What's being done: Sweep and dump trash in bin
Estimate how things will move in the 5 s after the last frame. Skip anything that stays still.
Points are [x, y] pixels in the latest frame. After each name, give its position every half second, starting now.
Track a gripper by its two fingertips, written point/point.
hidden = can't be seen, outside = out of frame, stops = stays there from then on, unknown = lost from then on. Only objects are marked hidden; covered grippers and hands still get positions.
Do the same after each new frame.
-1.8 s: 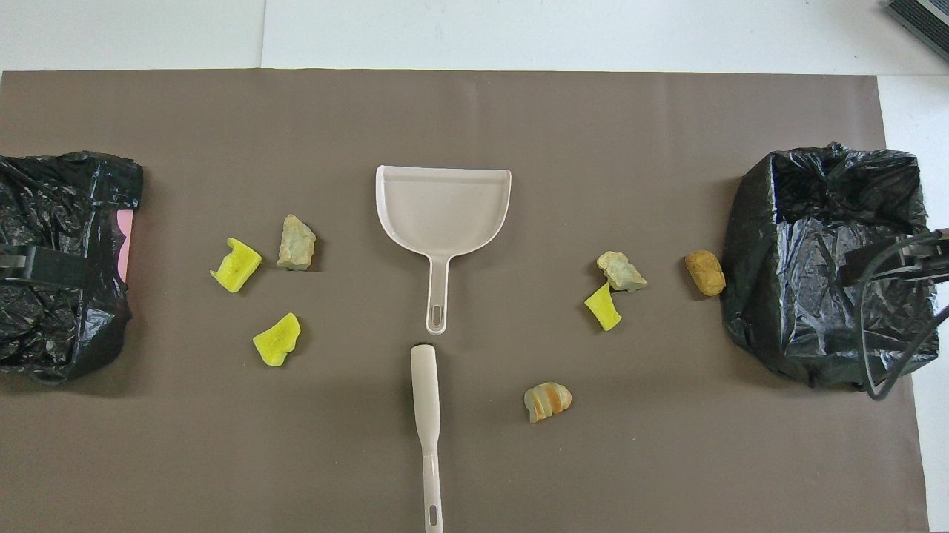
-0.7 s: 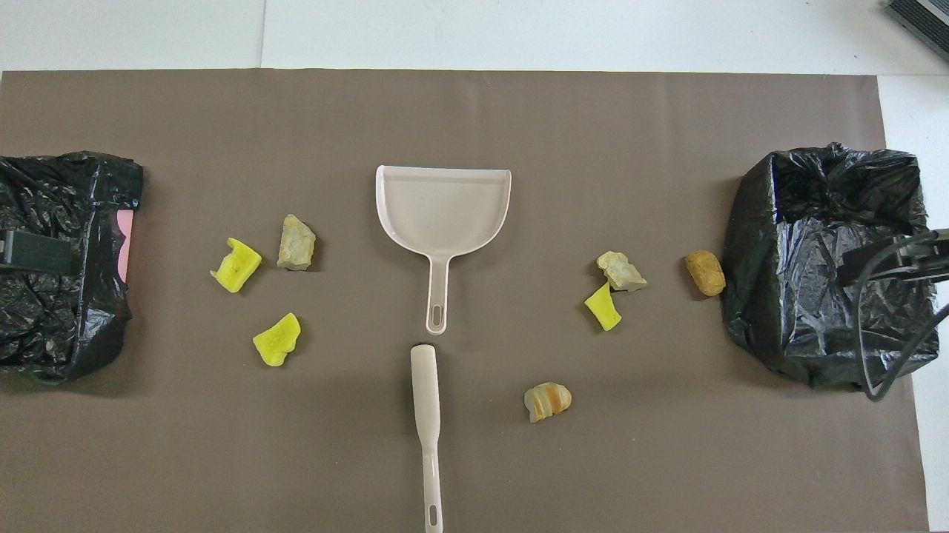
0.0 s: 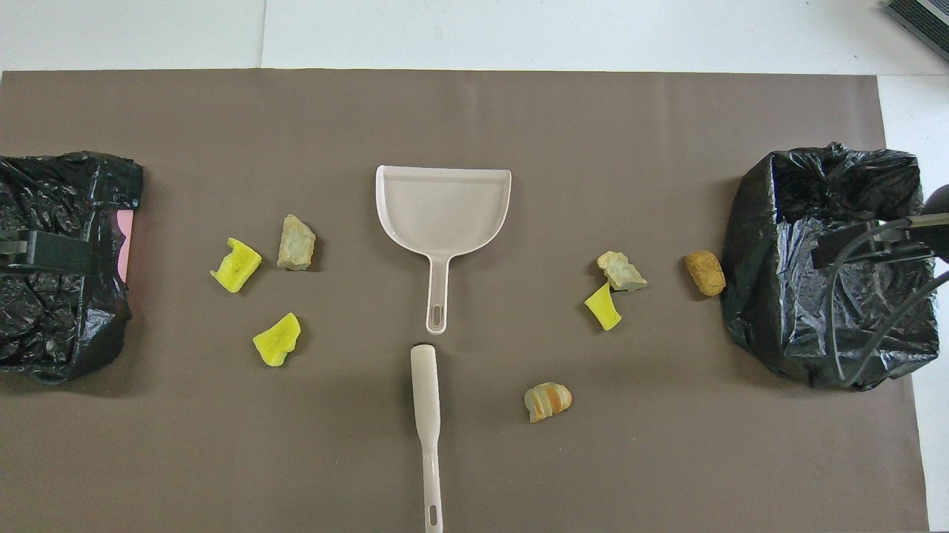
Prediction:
beige dustpan: [442, 222] [442, 222] [442, 222] [442, 222] [442, 222] [442, 222] [455, 223] [460, 219] [473, 199] [485, 200] [492, 244]
beige hand brush: [427, 432] [427, 432] [427, 432] [427, 432] [427, 432] [427, 432] [424, 436] [392, 445] [312, 439] [198, 384] [144, 308]
robot's left gripper: [87, 263]/outside [135, 278]/[44, 273] [270, 407]/[191, 393] [389, 442]/[321, 437] [447, 474]/[387, 469] [456, 475]/[399, 472] [432, 482]/[413, 481] [416, 492]/[399, 491] [321, 510]/[303, 512] [214, 443]/[195, 447] [137, 360]/[119, 361]
robot's right gripper: [898, 252]/[817, 257] [748, 218]/[679, 229] [615, 225]/[553, 232] [530, 262]/[470, 260] [471, 285]/[417, 277] [463, 289]/[414, 282] [456, 291]/[437, 289] [458, 290]/[439, 288] [488, 268]/[468, 270] [563, 250]/[547, 263] [578, 266]/[570, 285]

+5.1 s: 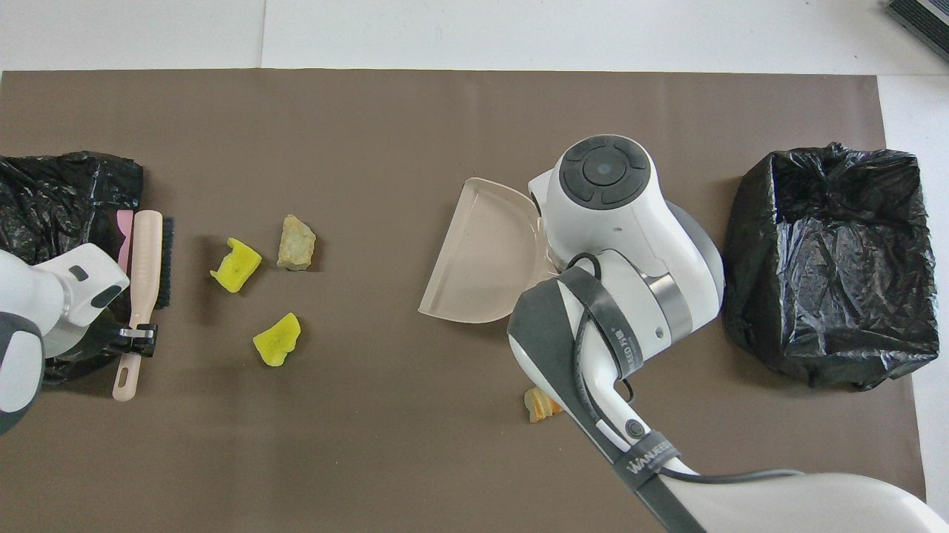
beige dustpan: [494, 256] [472, 292] [469, 302] [466, 303] [466, 303] [466, 303] [465, 304] [460, 309] stops
beige hand brush: [142, 295] [204, 289] [260, 273] [322, 293] [370, 330] [347, 346] [230, 341] [252, 375] [299, 388] [366, 378] [396, 372]
notched yellow sponge piece: [236, 265] [247, 262] [289, 246] [349, 267] [401, 301] [432, 317] [431, 319] [425, 324] [421, 328] [432, 326] [456, 317]
yellow and green sponge piece: [276, 339] [276, 339] [276, 339] hidden hidden hidden [278, 339] [288, 338] [329, 333] [400, 323] [438, 315]
ridged tan bread piece: [297, 243] [297, 243] [321, 243] [376, 262] [419, 281] [454, 295] [453, 295] [447, 300] [442, 304] [439, 306] hidden
robot's left gripper: [145, 349]/[127, 350] [203, 336]/[186, 337] [264, 318]/[249, 318] [320, 333]/[305, 330] [373, 382]/[358, 379] [370, 391]/[353, 392] [228, 387]/[210, 393] [240, 443]/[223, 449] [313, 429]/[297, 433] [381, 421]/[366, 422] [406, 420]/[390, 419]
robot's right gripper: [580, 271]/[573, 290] [551, 295]/[548, 315] [550, 294]/[549, 313] [548, 296]/[547, 315] [548, 295]/[547, 315] [548, 296]/[547, 315] [547, 296]/[546, 315] [546, 296]/[546, 315] [536, 302]/[536, 321] stops

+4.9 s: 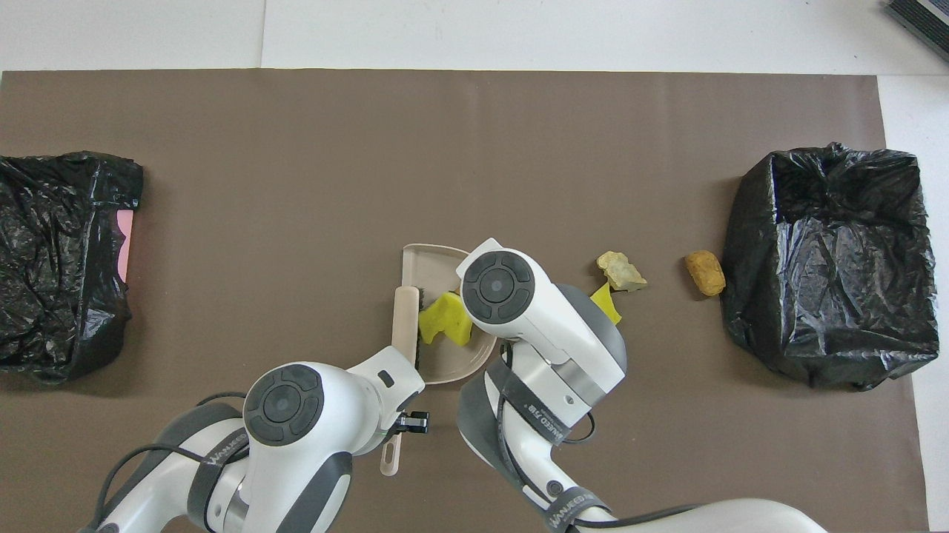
beige dustpan: [454, 314] [459, 304] [485, 289] [578, 262] [706, 243] [820, 256] [918, 267] [925, 273] [930, 275] [947, 272] [895, 259]
beige hand brush: [400, 375] [361, 353] [325, 365] [407, 412] [453, 426] [458, 427] [456, 424] [467, 426] stops
notched yellow sponge piece: [455, 318] [461, 309] [485, 294] [579, 269] [711, 250] [823, 262] [925, 273] [906, 281] [829, 310] stops
yellow and green sponge piece: [439, 315] [431, 307] [453, 292] [543, 266] [670, 247] [778, 260] [877, 271] [865, 284] [852, 314] stops
ridged tan bread piece: hidden [479, 287] [507, 273] [599, 244] [724, 224] [834, 233] [937, 239] [915, 245] [827, 268] stops
robot's left gripper: [406, 420]/[391, 420] [377, 405]/[360, 405] [337, 413]/[318, 416] [422, 468]/[404, 471] [468, 471]/[452, 473] [468, 474]/[452, 475] [467, 467]/[451, 468] [468, 434]/[415, 442] [394, 352]/[337, 365] [286, 324]/[226, 332] [198, 296]/[130, 302]
robot's right gripper: [535, 306]/[534, 325] [541, 299]/[540, 319] [572, 281]/[571, 302] [677, 247]/[678, 268] [803, 231]/[805, 253] [947, 237]/outside outside outside outside outside outside

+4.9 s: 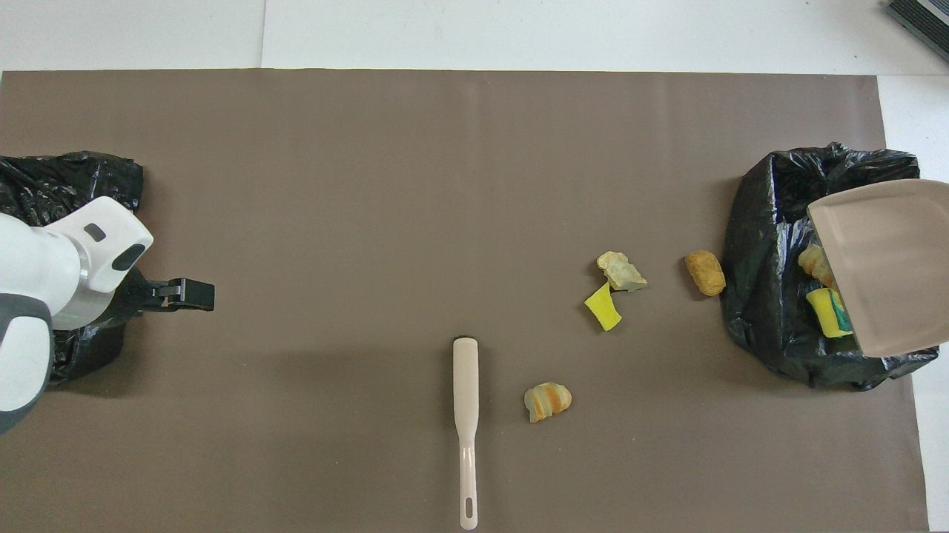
beige dustpan: [906, 262] [801, 234] [676, 217] [591, 197] [529, 193] [493, 194] [483, 198] stops
robot's left gripper: [204, 300]/[138, 306] [145, 270]/[63, 275] [91, 256]/outside [89, 258]/outside [90, 263]/outside [97, 264]/[5, 272] [115, 266]/[22, 270] [152, 264]/[66, 267] [271, 210]/[197, 209] [427, 257]/[365, 245] [480, 261]/[424, 250]
robot's right gripper: outside [918, 232]/[916, 256] [767, 263]/[754, 282] [639, 272]/[619, 281] [555, 273]/[535, 276] [493, 264]/[474, 262] [512, 279]/[458, 275] [511, 357]/[449, 354] [509, 434]/[450, 433] [508, 464]/[454, 462] [499, 469]/[453, 469]

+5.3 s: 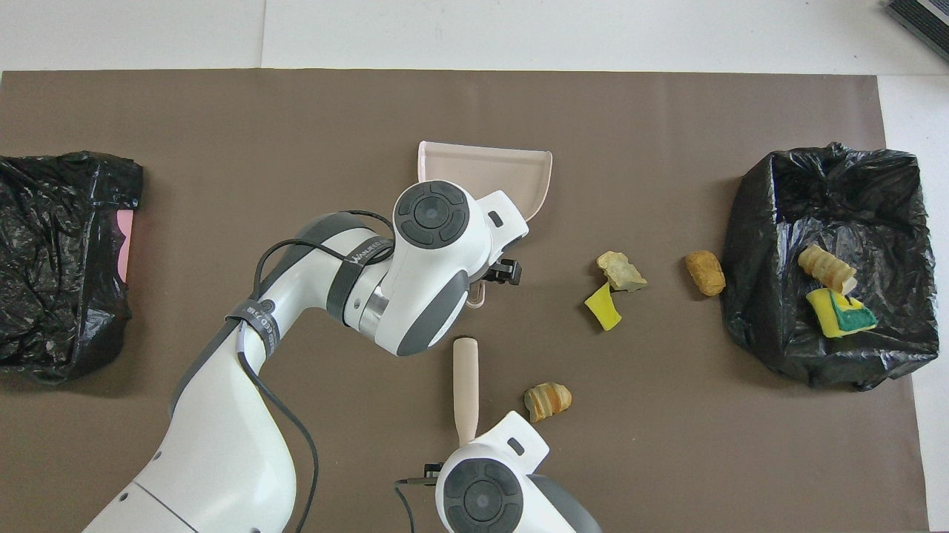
beige dustpan: [483, 198] [484, 198] [481, 187] [459, 173] [435, 208] [433, 271] [439, 313] [443, 317] [440, 317] [436, 321] [435, 332]
beige hand brush: [467, 426] [467, 427] [474, 426] [512, 403] [638, 335] [714, 321] [728, 325] [688, 329] [598, 337] [502, 348] [516, 366]
pale bread chunk: [621, 271] [621, 271] [621, 271] [621, 271] [621, 271] [621, 271] [621, 271] [609, 271] [536, 276] [434, 289] [432, 300]
small yellow sponge wedge: [603, 306] [603, 306] [603, 306] [603, 306] [603, 306] [603, 306] [603, 306] [598, 308] [554, 323] [474, 357] [459, 370]
golden brown nugget: [704, 272] [704, 272] [704, 272] [704, 272] [704, 272] hidden [695, 272] [656, 274] [566, 279] [466, 287] [462, 300]
robot's left gripper: [499, 275]/[446, 265] [488, 275]/[453, 269] [470, 262]/[452, 258] [408, 250]/[392, 239] [347, 255]/[338, 239] [335, 301]/[333, 282] [343, 339]/[340, 320] [350, 350]/[345, 332] [347, 352]/[343, 334] stops
robot's right gripper: [496, 470]/[457, 469] [489, 471]/[458, 471] [477, 476]/[461, 476] [517, 454]/[501, 453] [641, 381]/[624, 377] [739, 367]/[721, 364] [744, 369]/[727, 367] [698, 368]/[682, 369] [614, 375]/[598, 375] [507, 392]/[492, 395] [542, 402]/[526, 403]

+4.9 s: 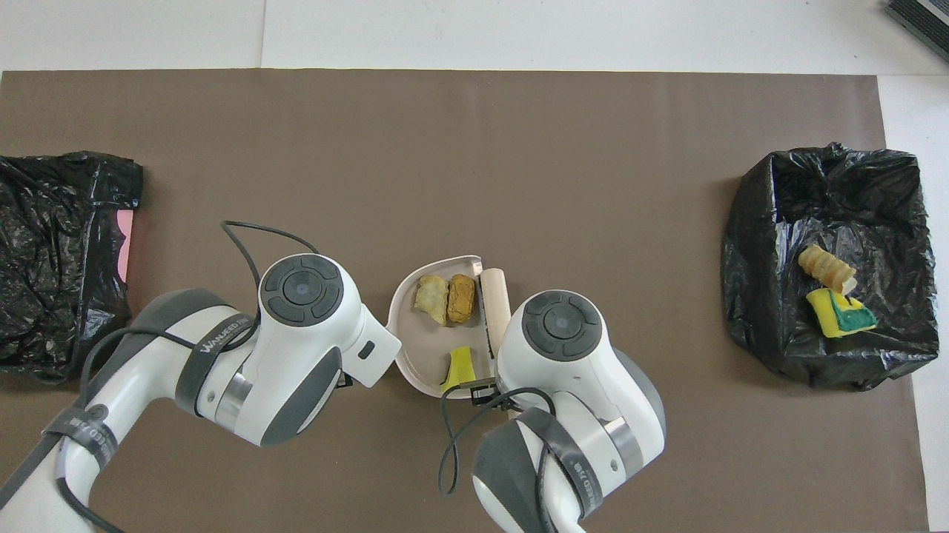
beige dustpan: [434, 329] [436, 340] [437, 350] [437, 351] [431, 341] [409, 302] [359, 249] [237, 214] [88, 212] [14, 236] [0, 252]
beige hand brush: [504, 355] [548, 397] [593, 439] [522, 412] [476, 385] [496, 379] [520, 381] [442, 430] [434, 437] stops
pale bread chunk: [432, 298] [434, 307] [436, 316] [436, 317] [423, 312] [392, 286] [334, 238] [208, 206] [60, 210] hidden hidden
small yellow sponge wedge: [460, 367] [455, 379] [451, 390] [451, 391] [434, 375] [414, 338] [373, 283] [262, 248] [116, 240] hidden hidden
golden brown nugget: [461, 298] [463, 308] [465, 319] [465, 320] [451, 306] [414, 264] [352, 208] [226, 167] [72, 166] hidden hidden
orange-striped croissant piece: hidden hidden [547, 401] [512, 381] [452, 348] [423, 306] [373, 249] [257, 211] [112, 207] hidden hidden
robot's left gripper: [344, 354]/[342, 335] [338, 360]/[339, 341] [338, 360]/[339, 341] [338, 360]/[339, 341] [338, 362]/[337, 343] [332, 357]/[325, 340] [297, 315]/[285, 301] [159, 306]/[141, 293] [0, 317]/outside outside outside
robot's right gripper: [522, 401]/[506, 403] [596, 429]/[579, 428] [600, 493]/[584, 488] [515, 460]/[501, 453] [460, 438]/[445, 435] [512, 425]/[496, 423] [530, 438]/[513, 437] [451, 485]/[434, 485] [444, 483]/[427, 484] [470, 455]/[411, 454] [563, 356]/[494, 362]

